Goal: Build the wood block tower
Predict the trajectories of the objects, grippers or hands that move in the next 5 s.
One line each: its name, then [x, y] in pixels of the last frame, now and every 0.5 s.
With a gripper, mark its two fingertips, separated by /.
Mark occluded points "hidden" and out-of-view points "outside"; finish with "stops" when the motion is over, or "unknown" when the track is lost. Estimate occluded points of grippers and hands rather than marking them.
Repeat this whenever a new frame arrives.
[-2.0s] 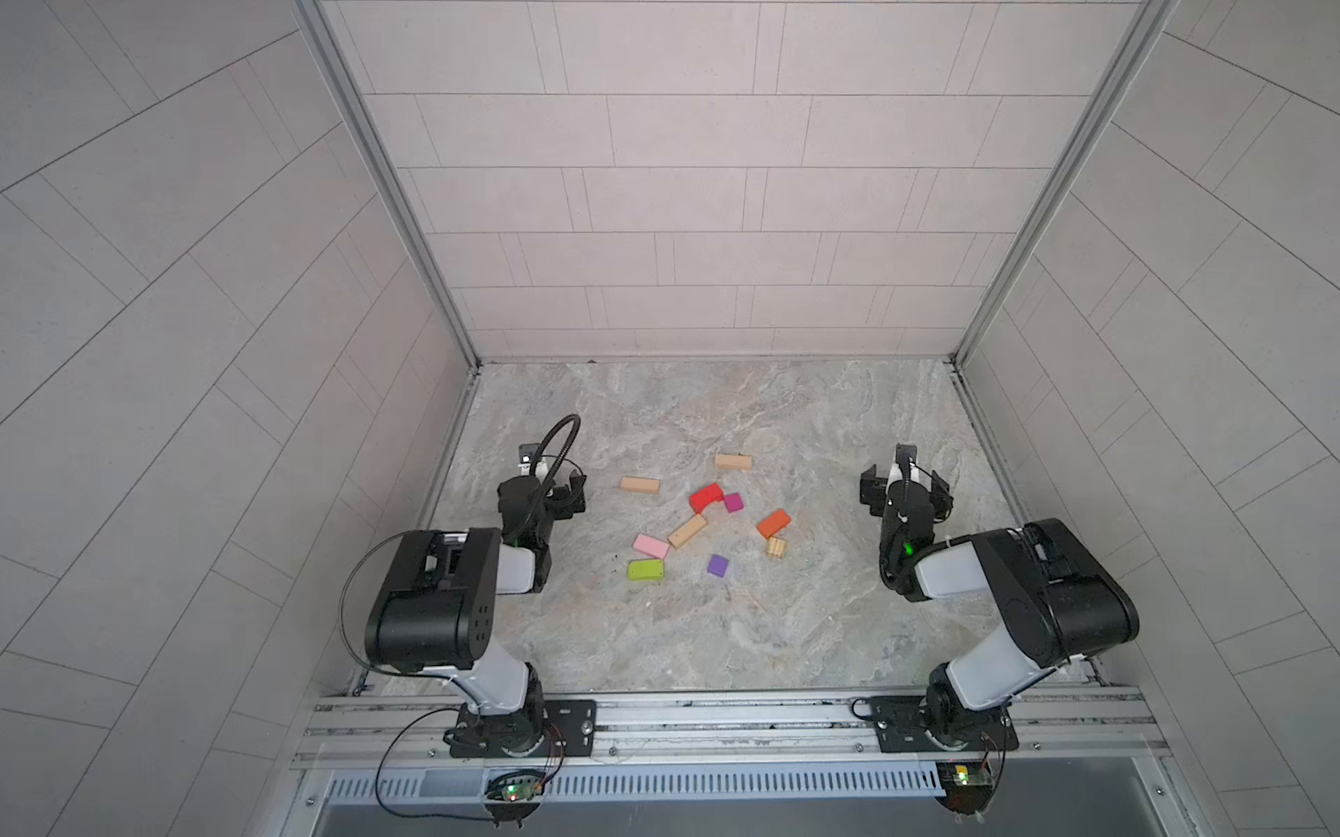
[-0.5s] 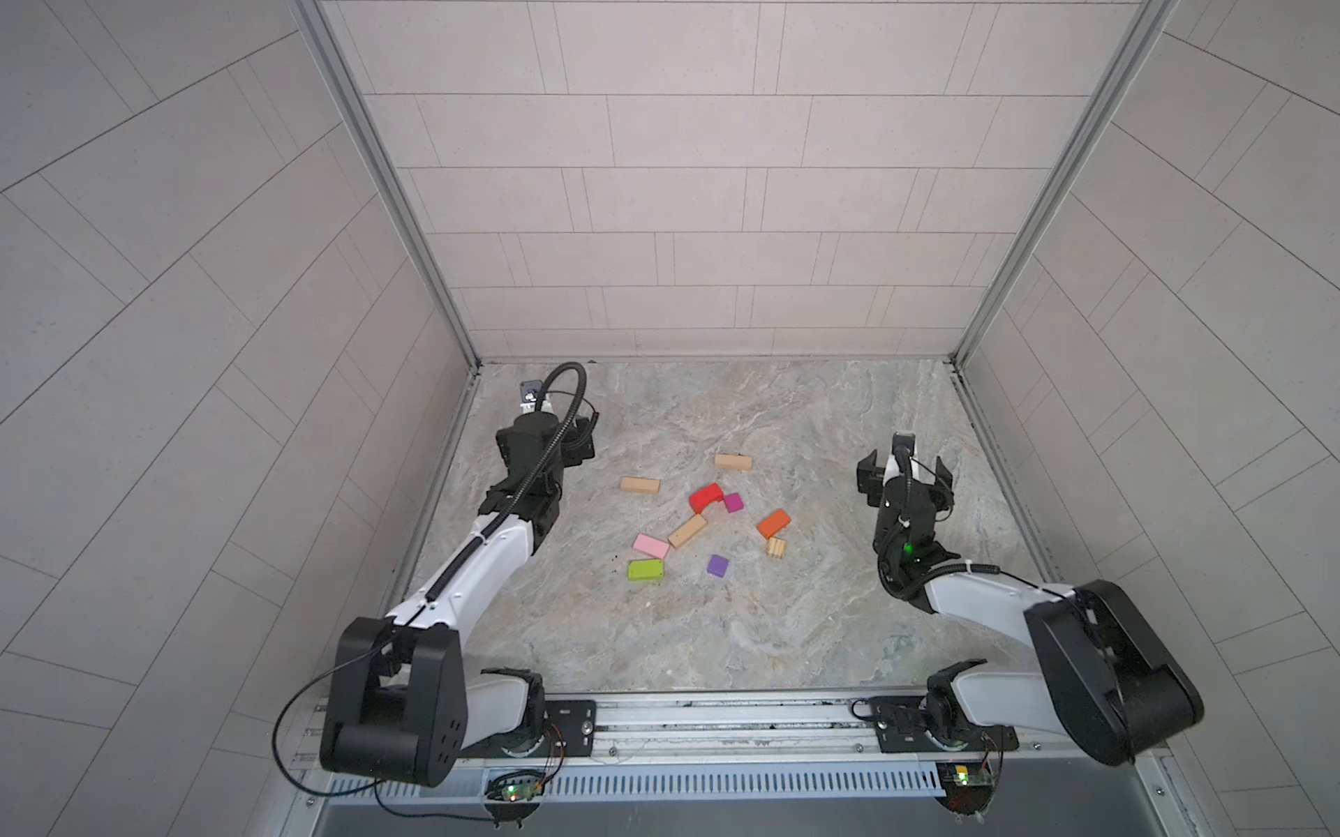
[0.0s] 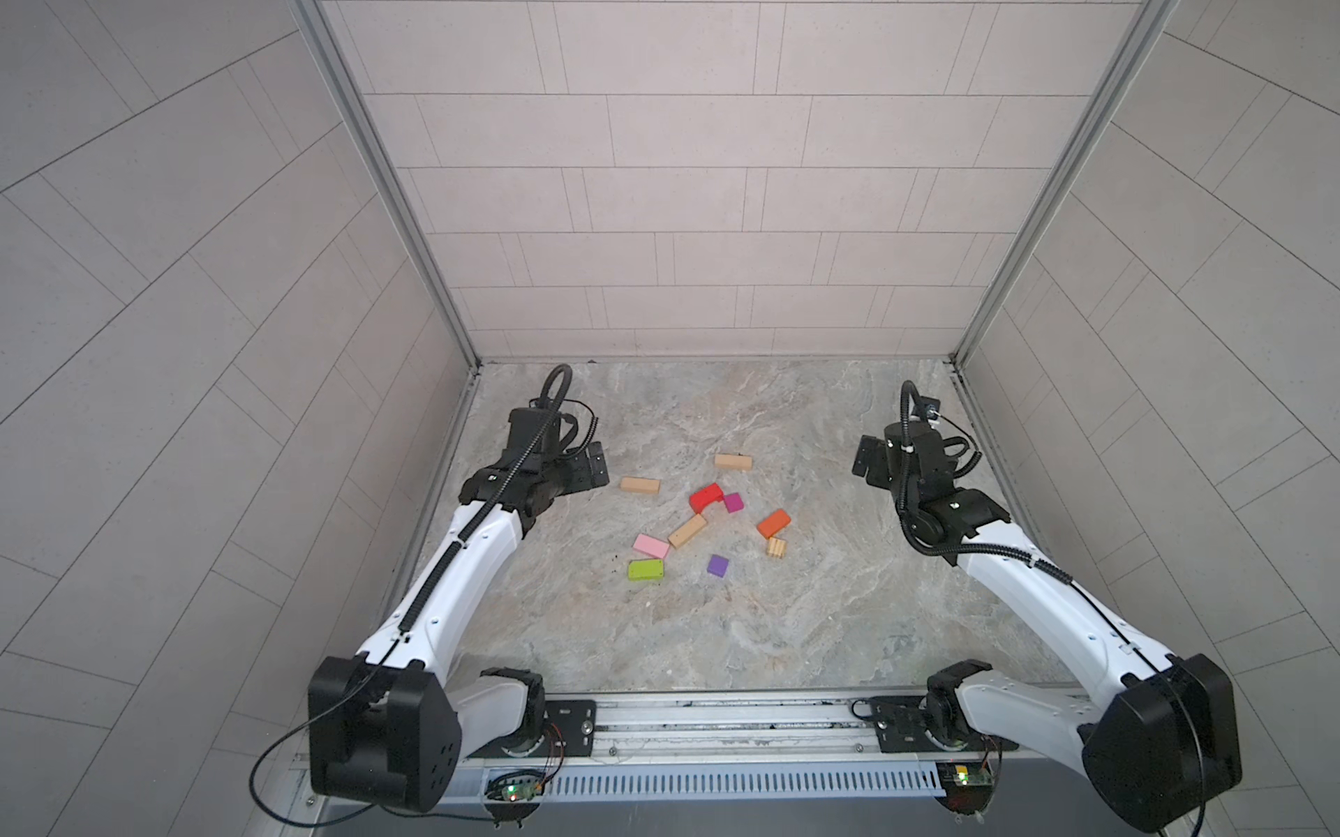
left gripper: [607, 479]/[599, 446] [630, 496]/[624, 462] [634, 504]/[630, 475] [637, 504]/[633, 476] stops
right gripper: [854, 473]/[865, 437] [823, 485]/[827, 446] [779, 479]/[781, 439] [739, 475]/[739, 438] [714, 471]/[714, 439] [719, 471]/[719, 444] [727, 469]/[727, 452] [745, 475]/[745, 458] [789, 494]/[789, 477] stops

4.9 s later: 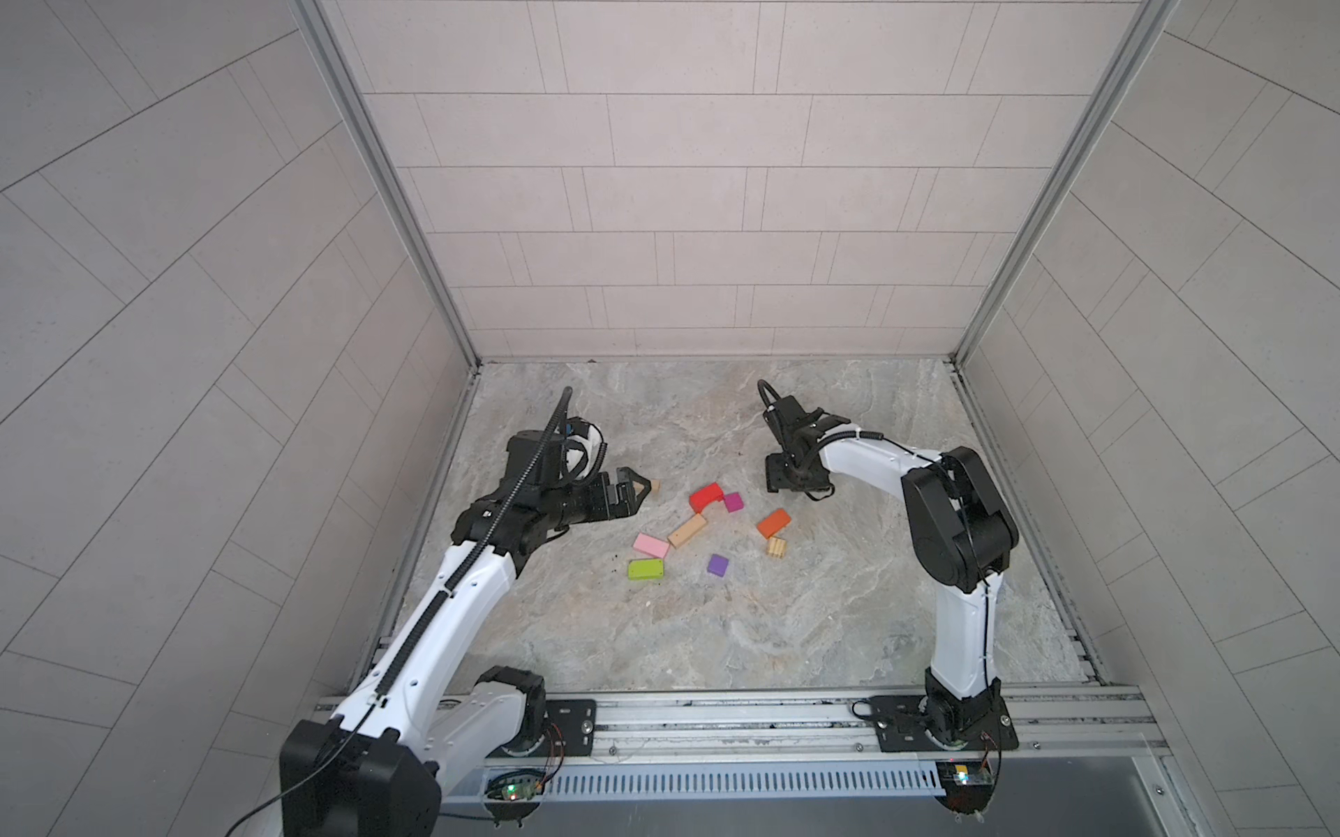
left gripper: [645, 500]/[639, 477] [644, 500]/[638, 477] [636, 502]/[631, 470] [644, 491]/[645, 458] [652, 486]/[656, 458] [647, 485]/[652, 460] [644, 487]/[648, 464] [640, 489]/[644, 468] [639, 492]/[641, 475] [643, 491]/[645, 475] [685, 487]/[688, 470]
right gripper: [785, 490]/[785, 473] [782, 493]/[782, 467] [770, 479]/[770, 446] [783, 495]/[785, 458] [785, 500]/[789, 464] [783, 502]/[789, 466] [785, 504]/[789, 468] [785, 504]/[789, 469] [785, 504]/[790, 469] [789, 507]/[793, 471] [813, 509]/[817, 471]

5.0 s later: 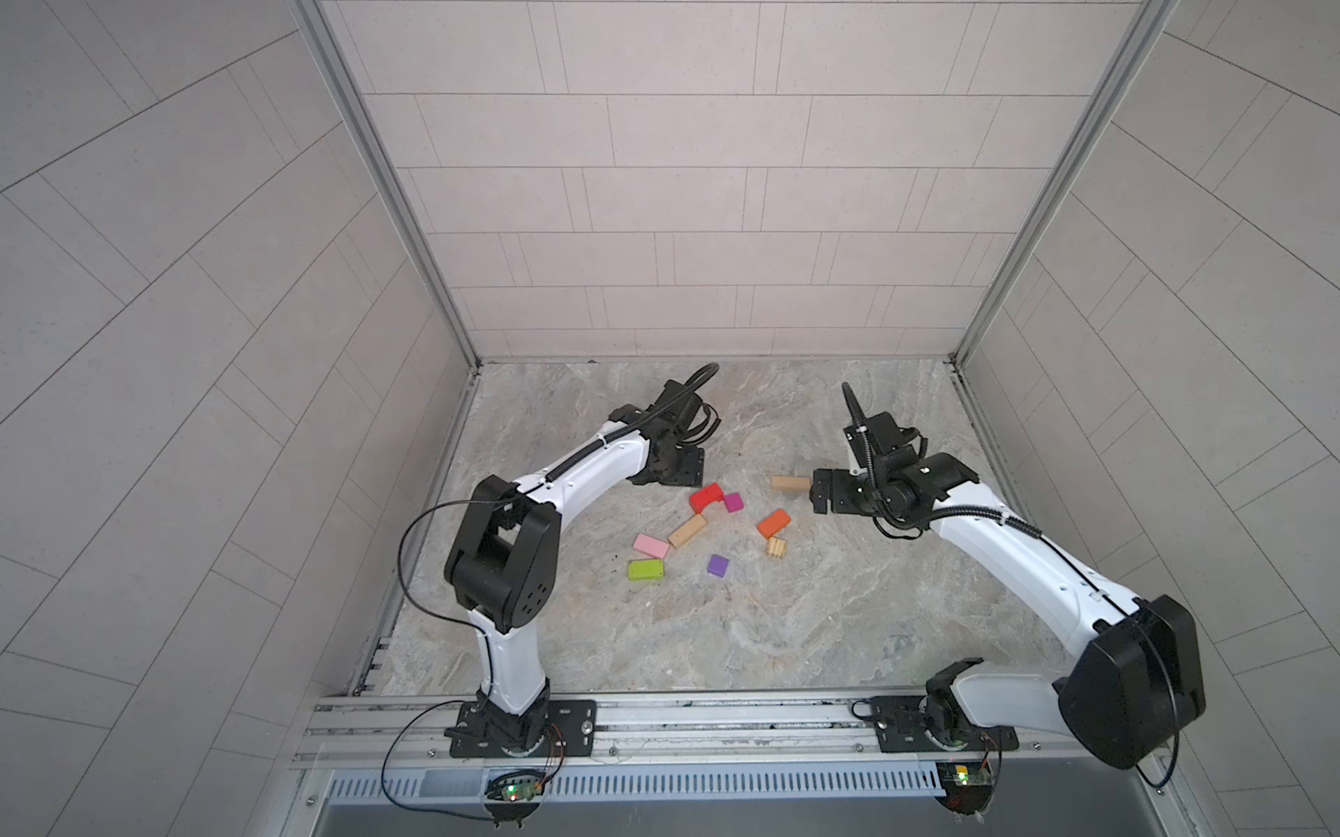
left gripper: [680, 485]/[683, 469] [756, 508]/[758, 492] [777, 504]/[779, 488] [785, 508]/[787, 492] [790, 506]/[792, 489] [793, 504]/[795, 486] [788, 501]/[789, 477] [783, 499]/[783, 468] [752, 497]/[750, 463] [716, 498]/[711, 465] [699, 502]/[695, 470]
right gripper: [810, 508]/[814, 471] [848, 511]/[856, 475] [852, 511]/[861, 475] [852, 513]/[861, 475] [853, 513]/[862, 476] [853, 513]/[861, 477] [847, 515]/[854, 479] [840, 516]/[847, 481] [813, 514]/[817, 477] [786, 510]/[786, 473] [778, 508]/[778, 473]

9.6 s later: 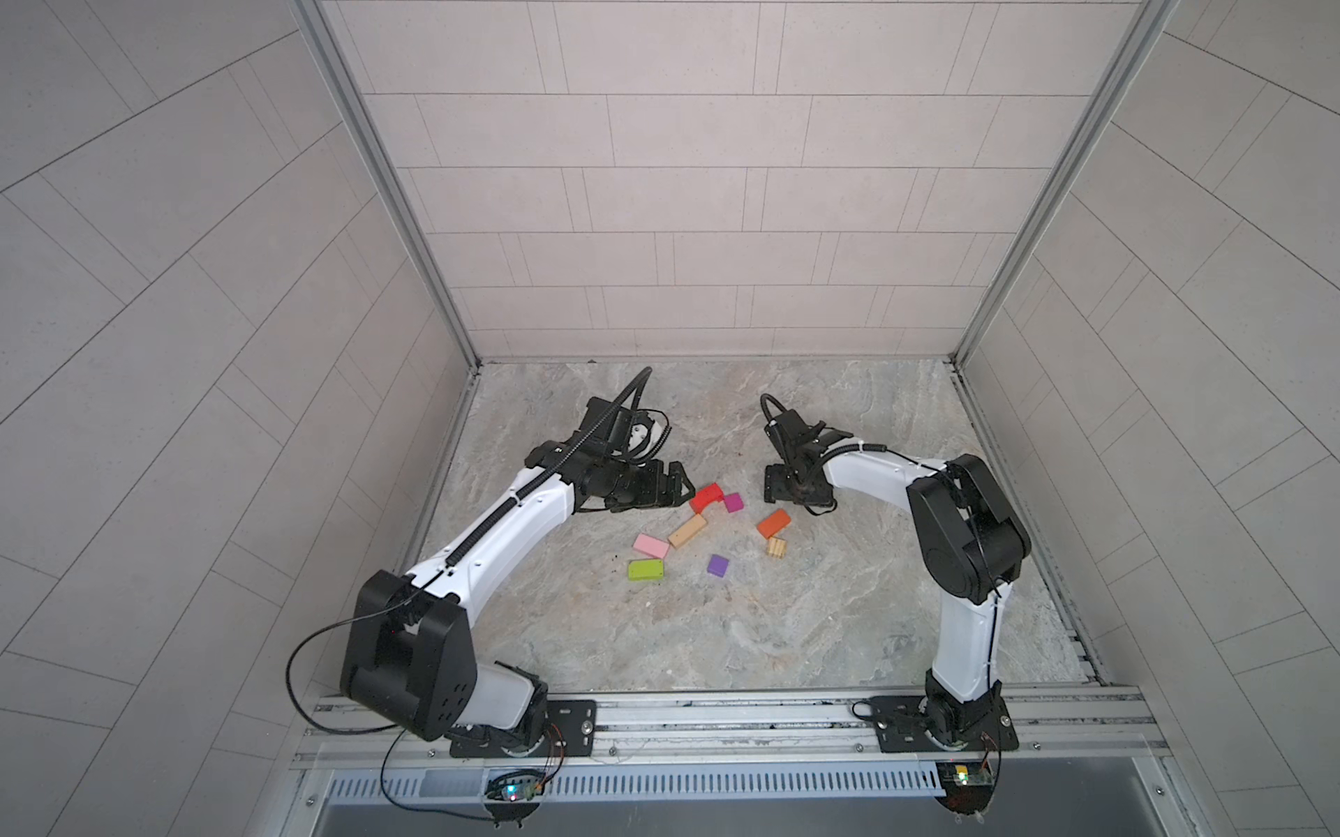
left gripper: [691, 502]/[685, 471] [691, 502]/[685, 471] [691, 502]/[685, 471] [691, 502]/[685, 471] [687, 506]/[680, 475] [659, 500]/[650, 470] [649, 490]/[632, 463] [643, 484]/[624, 457] stops
right gripper: [781, 500]/[781, 475] [780, 500]/[780, 474] [779, 500]/[779, 473] [774, 501]/[774, 470] [768, 499]/[766, 465] [743, 518]/[733, 482] [714, 550]/[695, 519] [697, 555]/[677, 525] [683, 558]/[662, 529] stops

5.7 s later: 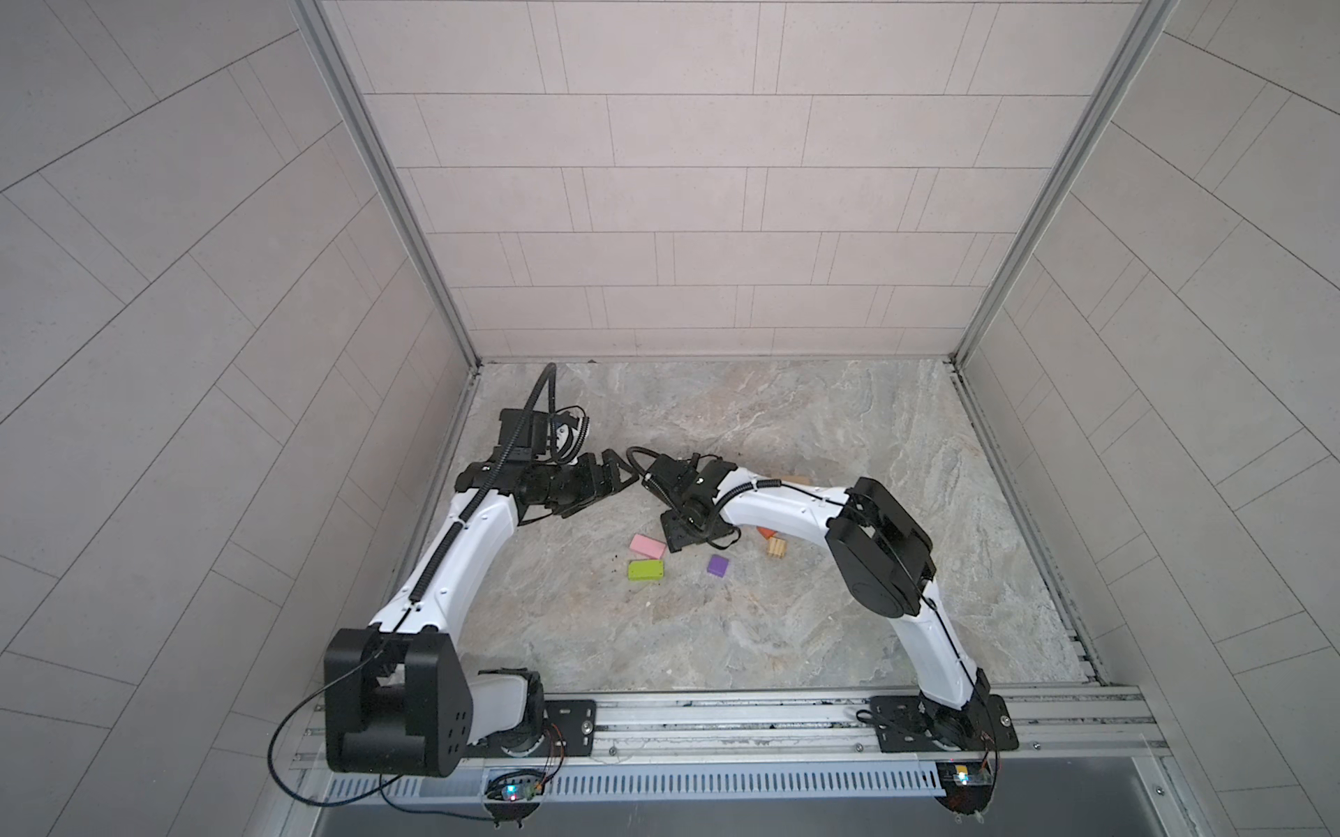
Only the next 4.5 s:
left gripper: [636, 479]/[616, 452] [644, 483]/[623, 455] [651, 487]/[630, 460] [658, 492]/[638, 465] stops
right gripper: [687, 540]/[676, 525] [713, 524]/[706, 508] [746, 521]/[741, 504] [780, 521]/[779, 504] [805, 518]/[805, 501] [790, 511]/[790, 495] stops

